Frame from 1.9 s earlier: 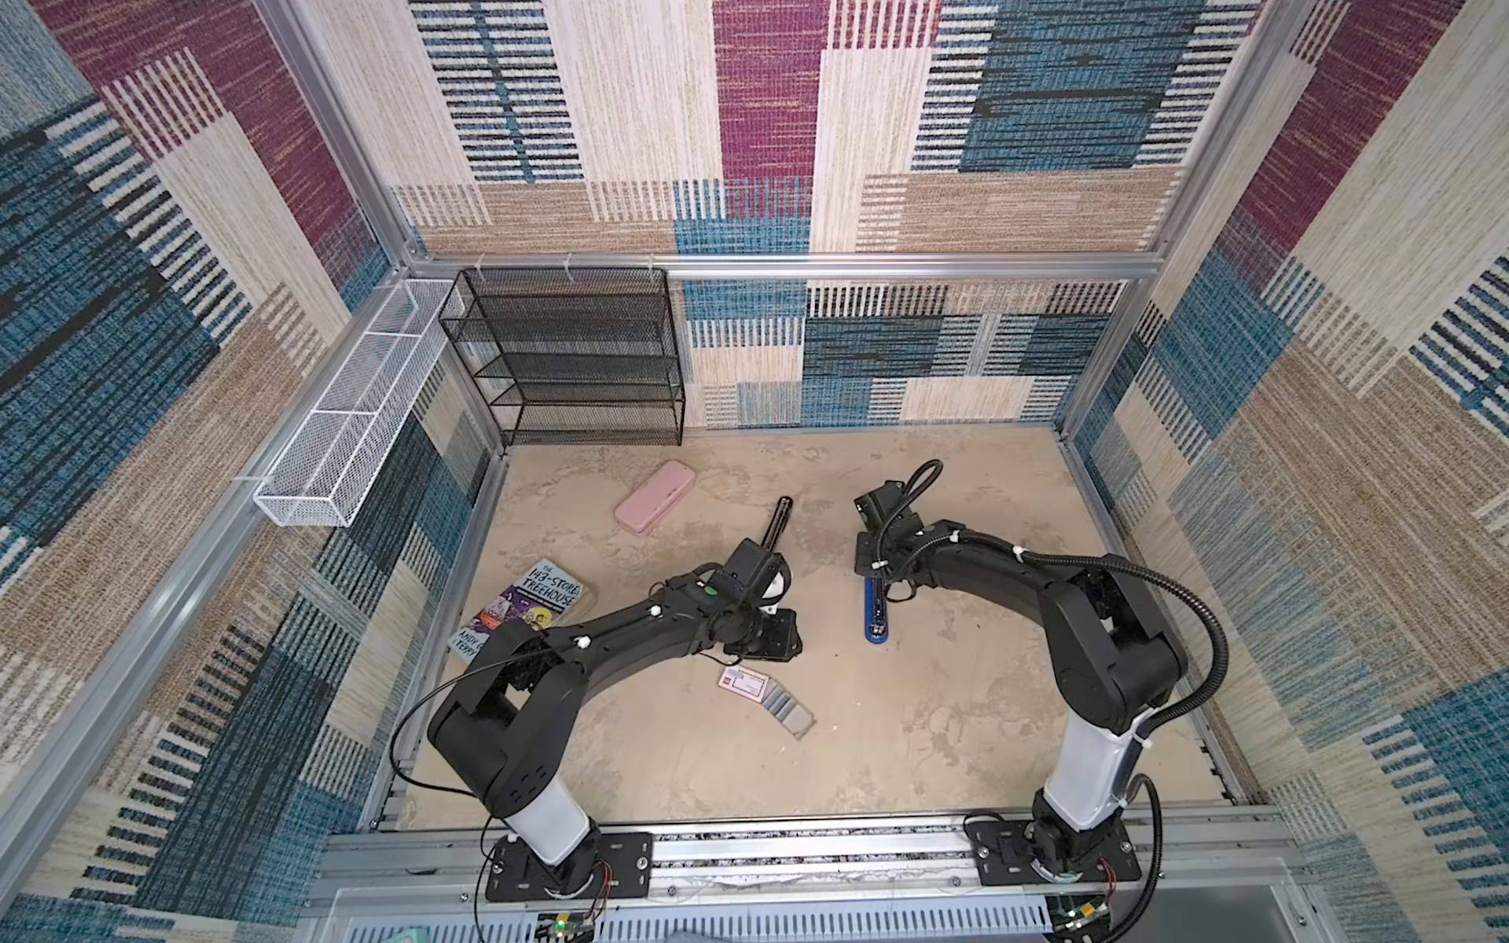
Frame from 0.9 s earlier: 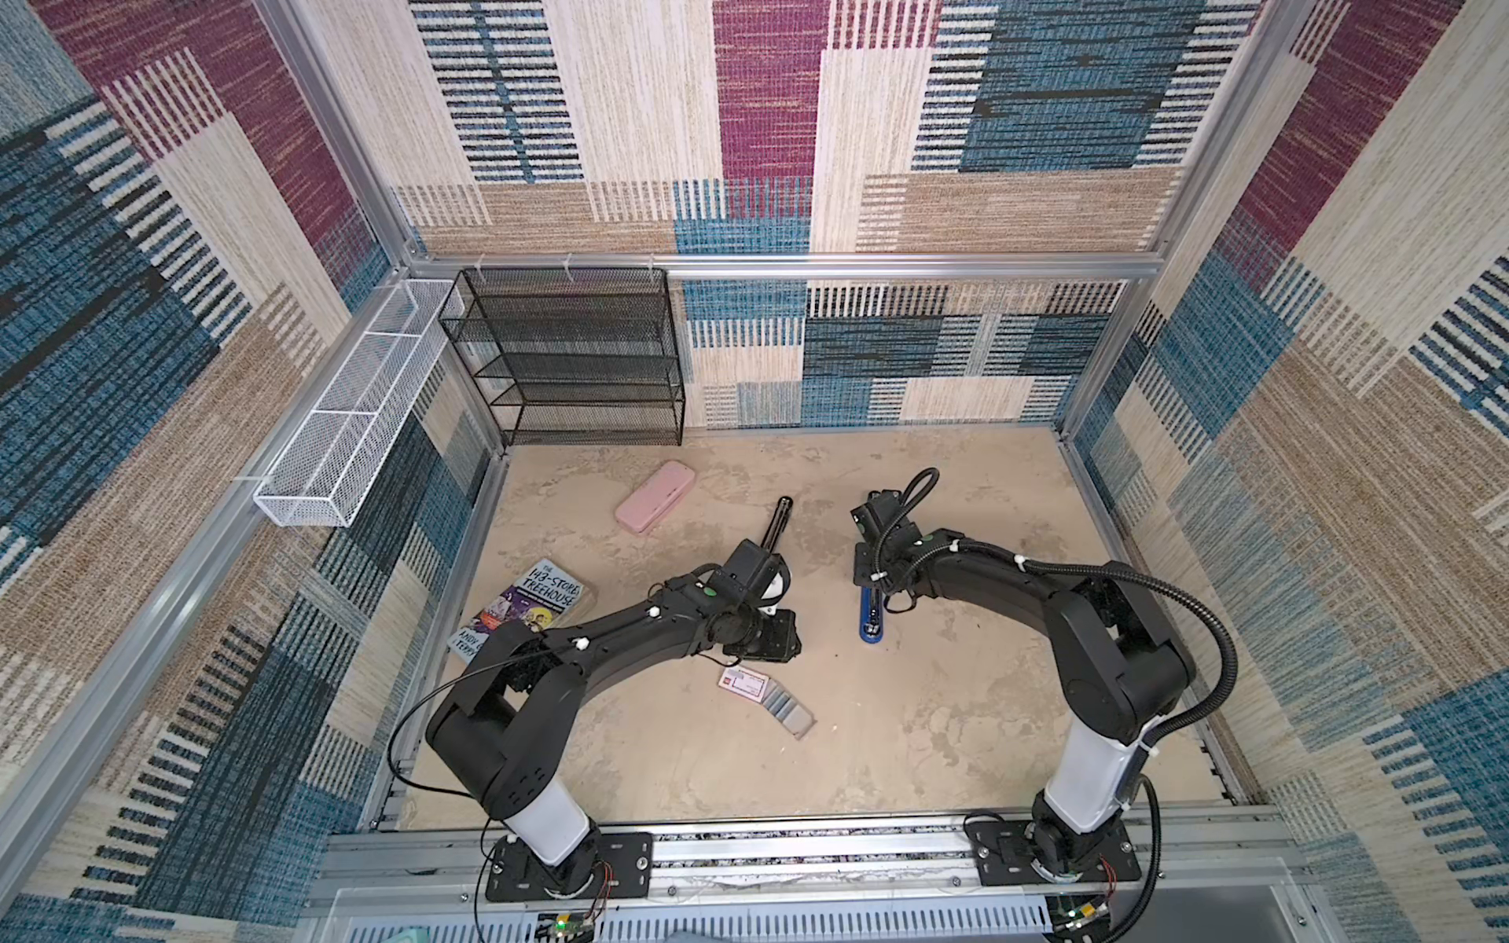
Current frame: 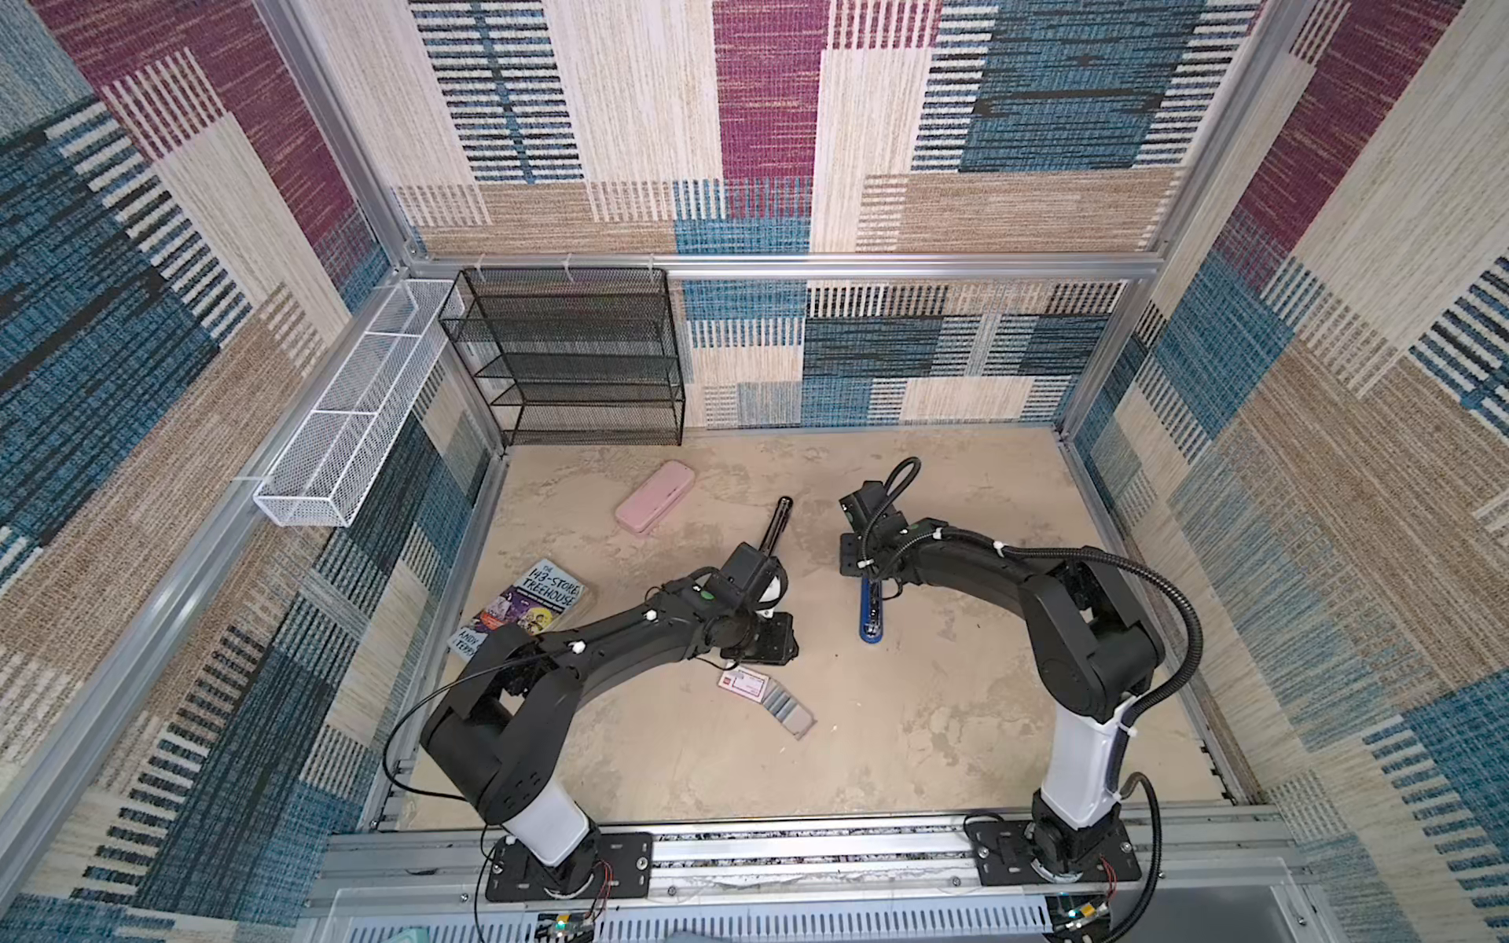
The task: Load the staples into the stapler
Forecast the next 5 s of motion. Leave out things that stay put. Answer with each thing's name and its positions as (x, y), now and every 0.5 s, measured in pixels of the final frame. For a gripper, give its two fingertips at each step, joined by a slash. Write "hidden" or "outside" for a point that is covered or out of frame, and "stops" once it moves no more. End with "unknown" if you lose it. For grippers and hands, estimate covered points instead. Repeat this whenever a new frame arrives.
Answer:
robot's left gripper: (782, 652)/(798, 652) (783, 652)/(798, 653) (782, 653)/(797, 653) (777, 638)/(793, 638) (747, 609)/(768, 607) (789, 616)/(811, 617) (767, 596)/(789, 596) (809, 561)/(839, 566) (857, 544)/(885, 555) (866, 560)/(882, 569) (868, 571)/(880, 578)
robot's right gripper: (849, 556)/(872, 556) (850, 570)/(870, 571) (850, 595)/(871, 597) (850, 593)/(876, 596) (831, 600)/(858, 602) (853, 615)/(886, 622) (792, 620)/(821, 622) (886, 582)/(921, 594) (924, 585)/(956, 605) (932, 576)/(962, 601) (927, 565)/(944, 596)

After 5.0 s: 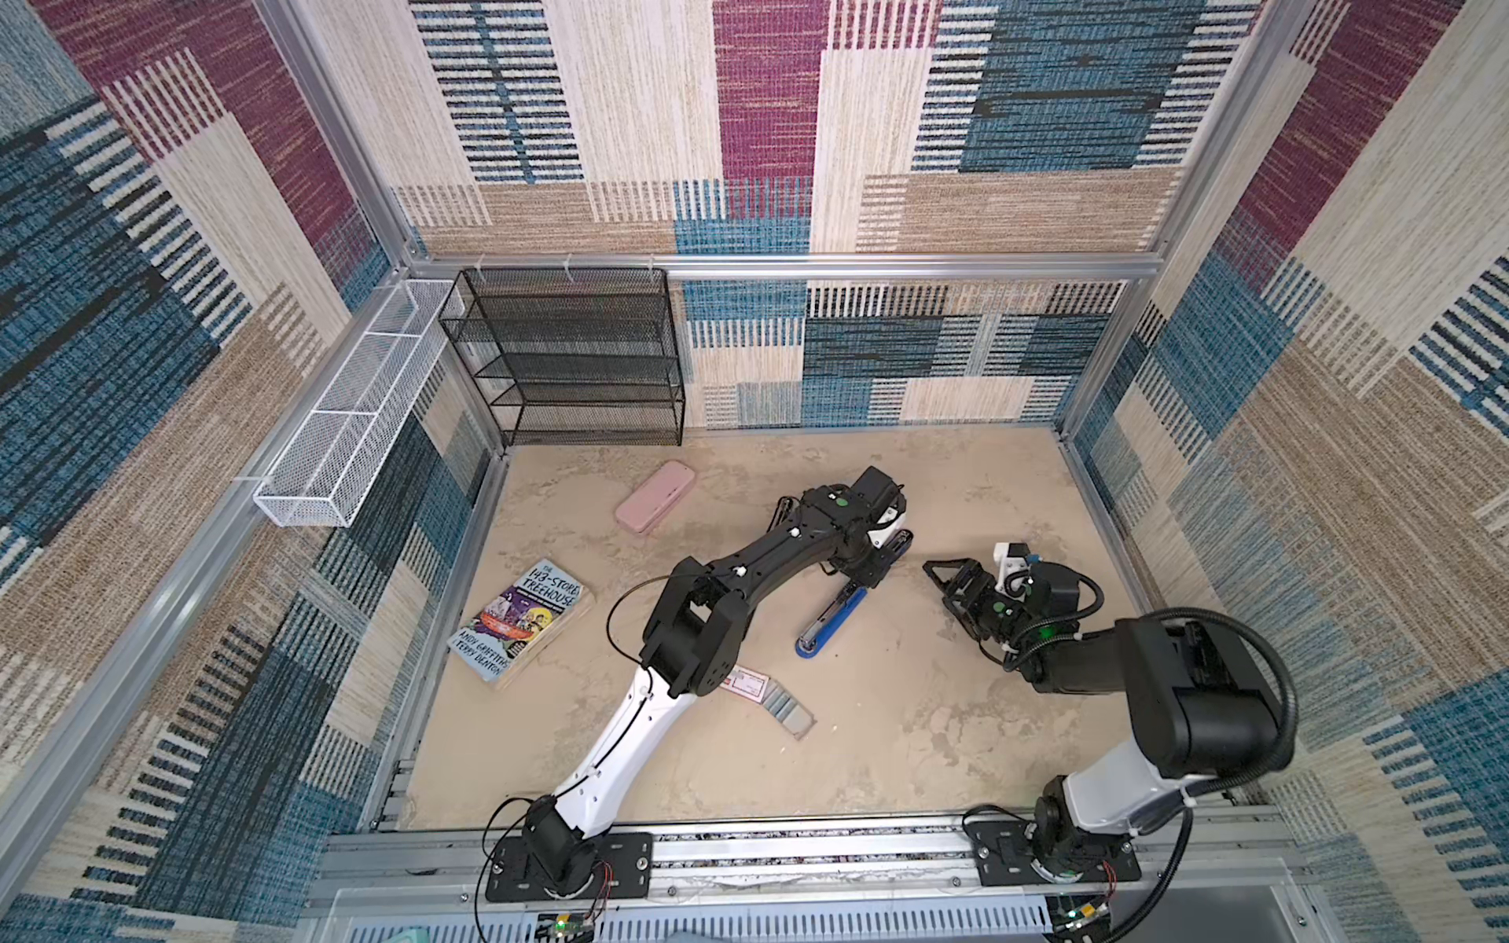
robot's left gripper: (868, 571)/(880, 578) (878, 582)/(890, 590) (879, 590)/(897, 602) (833, 605)/(855, 621) (785, 651)/(810, 669) (804, 655)/(824, 670) (818, 656)/(823, 660) (819, 651)/(825, 657) (820, 645)/(827, 651) (825, 634)/(832, 640) (825, 632)/(832, 638)
robot's right gripper: (927, 565)/(944, 596) (916, 542)/(916, 568) (911, 548)/(910, 571) (911, 549)/(911, 570) (909, 550)/(911, 569) (908, 550)/(909, 570) (907, 547)/(910, 566) (894, 532)/(900, 545) (885, 535)/(895, 547) (881, 535)/(893, 544) (870, 539)/(885, 545)

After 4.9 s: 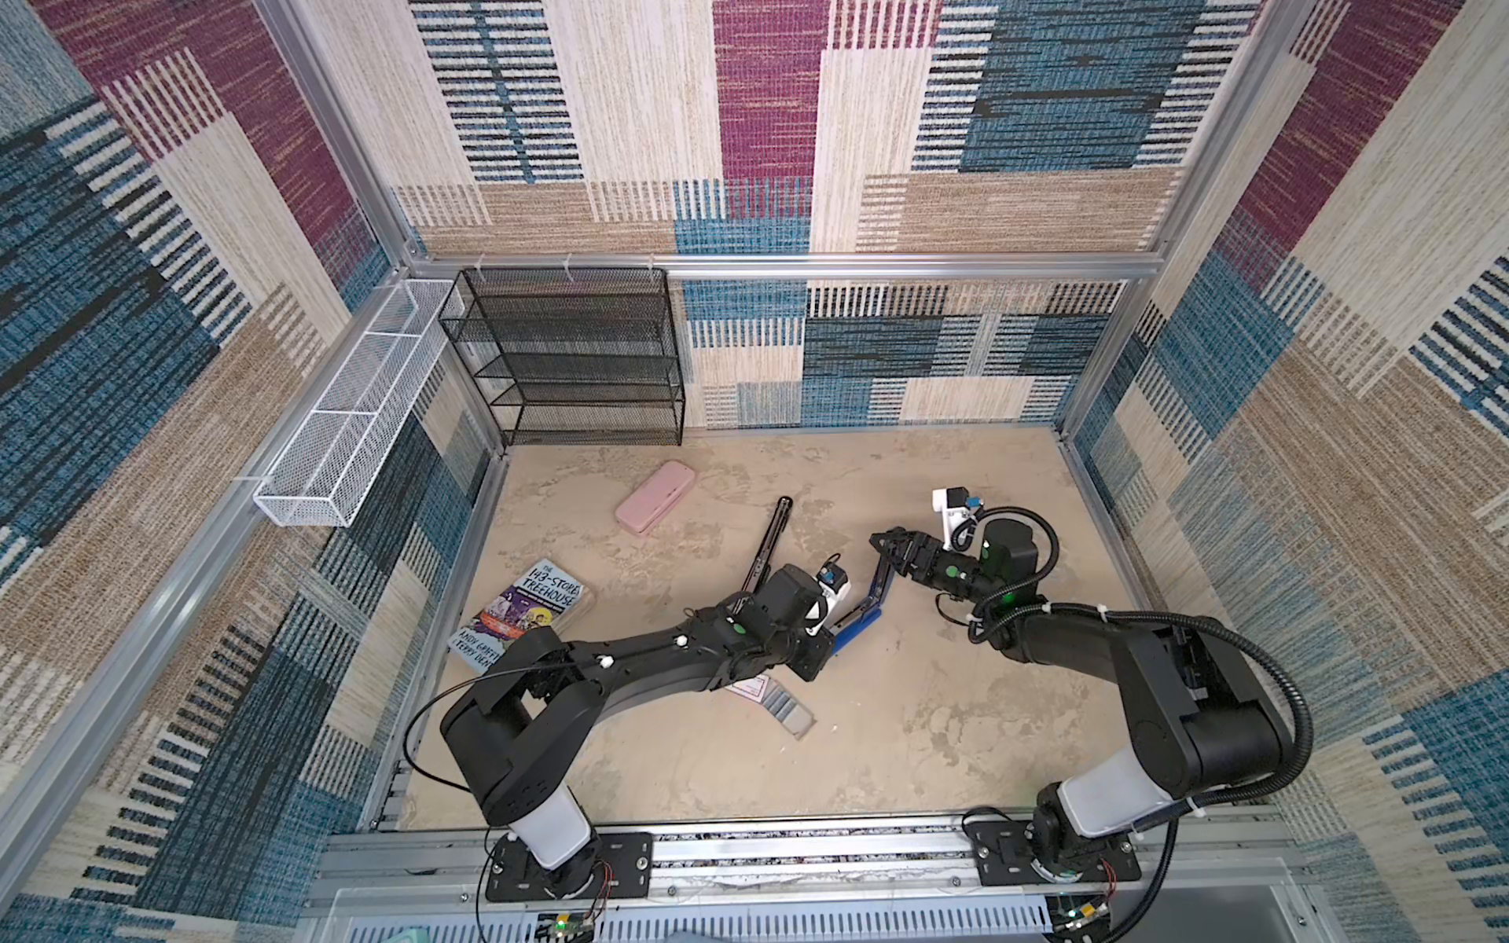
blue stapler: (853, 620) (850, 618) (846, 617) (844, 615) (844, 615) (835, 613) (827, 611) (839, 590) (846, 580) stops
robot's left gripper: (823, 635)/(830, 641) (824, 628)/(831, 633) (823, 624)/(831, 630) (826, 619)/(834, 624) (825, 619)/(832, 623) (821, 610)/(828, 614) (809, 609)/(816, 613) (820, 598)/(827, 602) (817, 604)/(834, 613) (810, 601)/(829, 612) (829, 589)/(838, 593)
robot's right gripper: (873, 538)/(887, 545) (858, 545)/(877, 548) (847, 554)/(869, 553) (838, 561)/(863, 556) (826, 570)/(855, 560) (823, 571)/(854, 559) (837, 579)/(872, 566) (864, 596)/(903, 588) (877, 595)/(918, 592) stops

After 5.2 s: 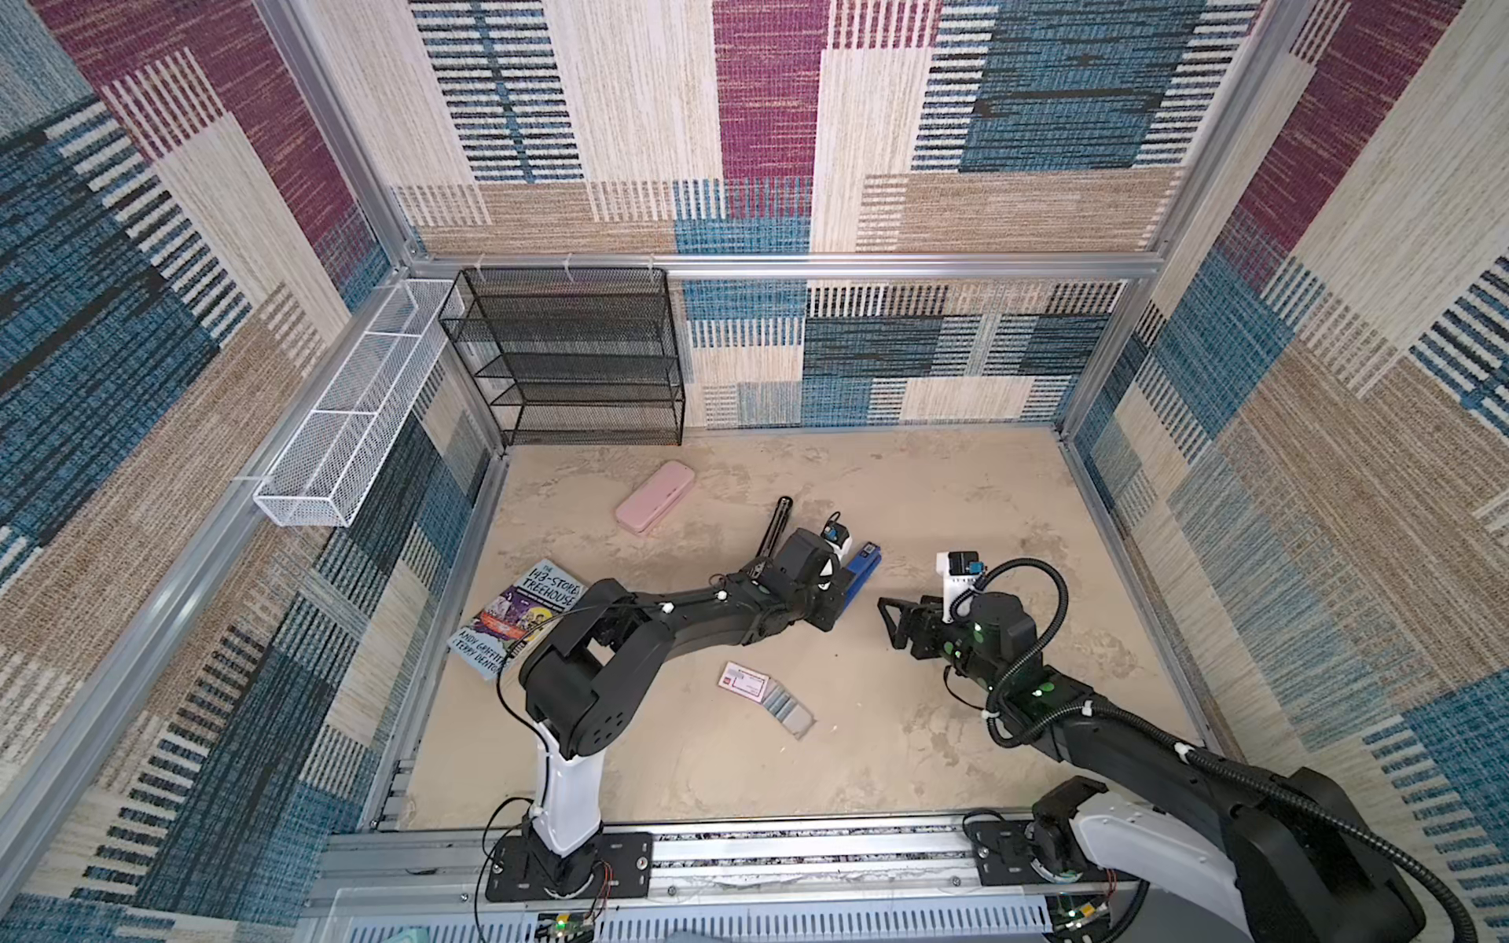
silver staple strip: (788, 710) (788, 710) (788, 710) (788, 710) (788, 710) hidden hidden hidden hidden hidden (842, 563)
robot's left gripper: (829, 591)/(842, 598) (847, 580)/(860, 587) (820, 583)/(844, 594) (766, 638)/(782, 645) (770, 701)/(784, 707) (784, 714)/(798, 721) (783, 715)/(796, 722) (787, 718)/(789, 719) (797, 684)/(798, 685) (814, 601)/(814, 602) (842, 571)/(842, 571)
robot's right gripper: (881, 602)/(922, 600) (883, 599)/(924, 597) (881, 593)/(921, 591) (860, 602)/(889, 594) (858, 634)/(884, 626) (860, 636)/(886, 628) (862, 635)/(888, 626) (865, 633)/(891, 625) (861, 608)/(887, 600) (863, 568)/(870, 563) (868, 559)/(863, 554)

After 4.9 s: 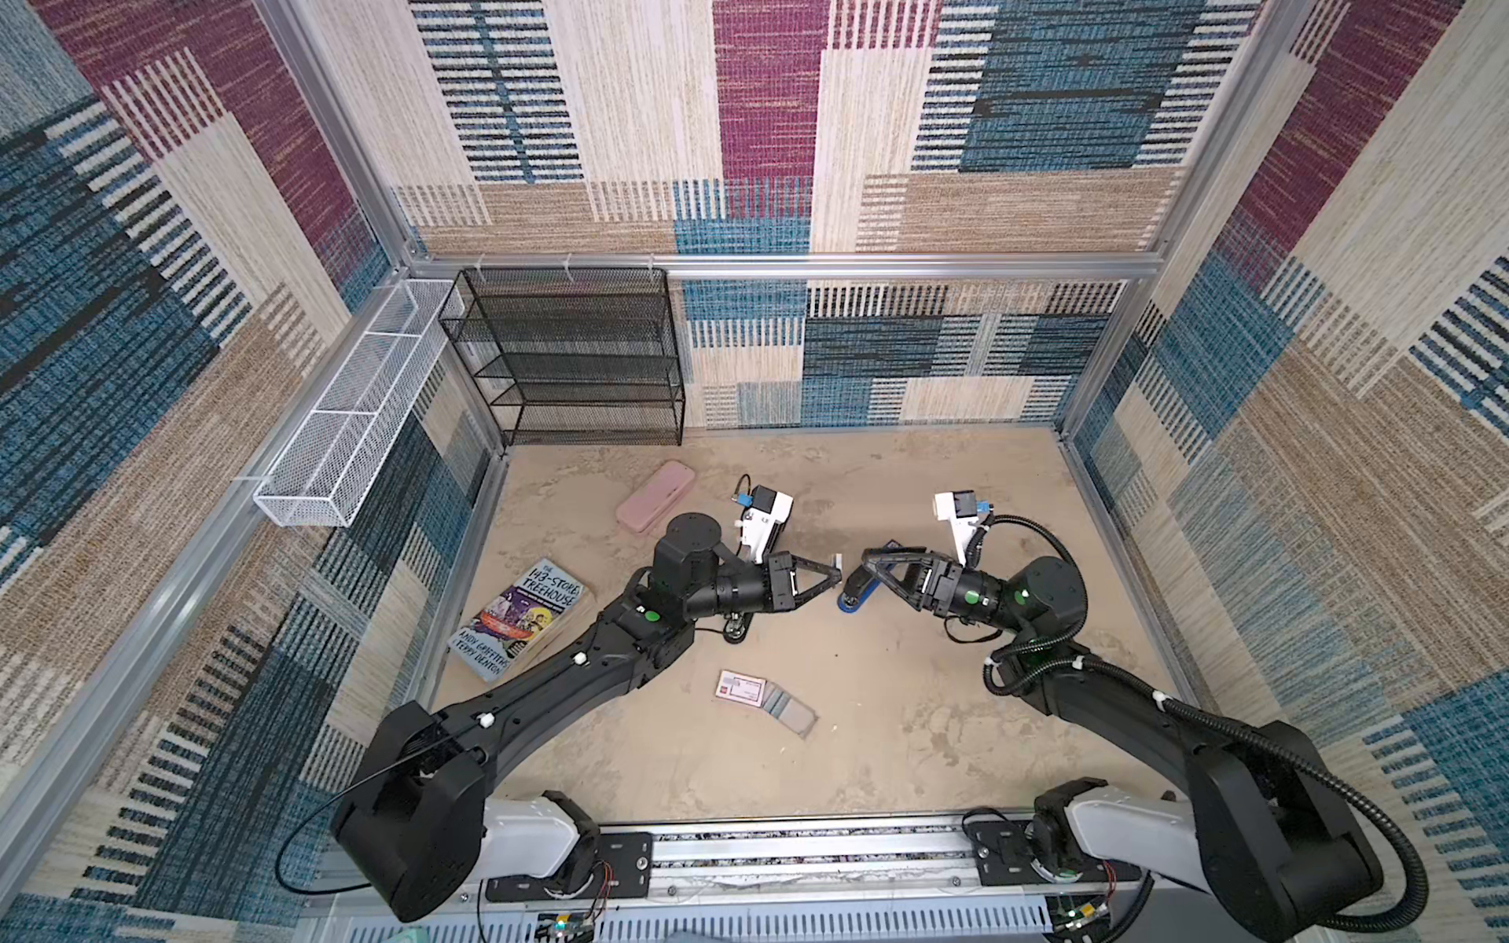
black stapler: (757, 571) (757, 571) (757, 571) (757, 571) (757, 571) (757, 571) (757, 571) (761, 571) (782, 574) stops
robot's left gripper: (838, 575)/(839, 575) (854, 572)/(854, 572) (855, 575)/(855, 575) (855, 575)/(855, 575) (854, 575)/(854, 575) (830, 576)/(836, 576) (700, 588)/(725, 577) (712, 612)/(730, 607) (776, 625)/(794, 621) (737, 643)/(756, 638) (729, 641)/(749, 637)
robot's right gripper: (868, 561)/(864, 555) (866, 551)/(858, 549) (857, 555)/(851, 552) (854, 555)/(850, 554) (854, 554)/(851, 554) (855, 553)/(853, 551) (856, 552)/(854, 551) (853, 553)/(852, 552) (843, 537)/(842, 537) (810, 514)/(815, 515) (788, 543)/(794, 543)

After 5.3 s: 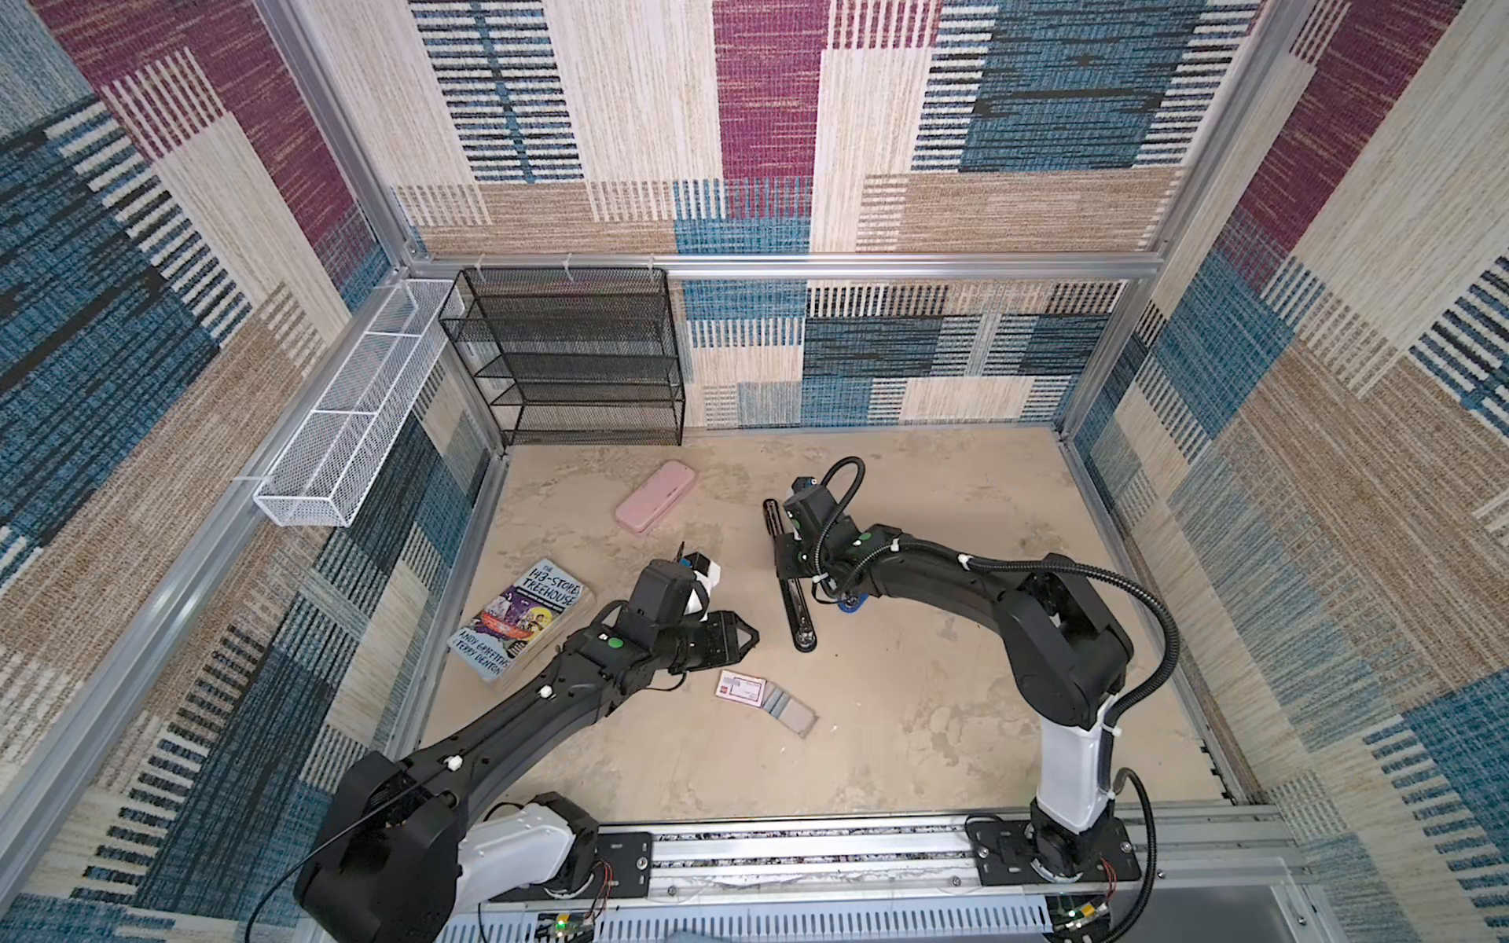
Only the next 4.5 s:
robot's right gripper: (783, 552)/(790, 552) (788, 555)/(794, 555) (784, 555)/(791, 554) (785, 562)/(791, 561) (785, 573)/(797, 570) (768, 557)/(794, 552) (757, 562)/(782, 556) (766, 577)/(790, 571) (769, 592)/(793, 585) (777, 618)/(801, 611)

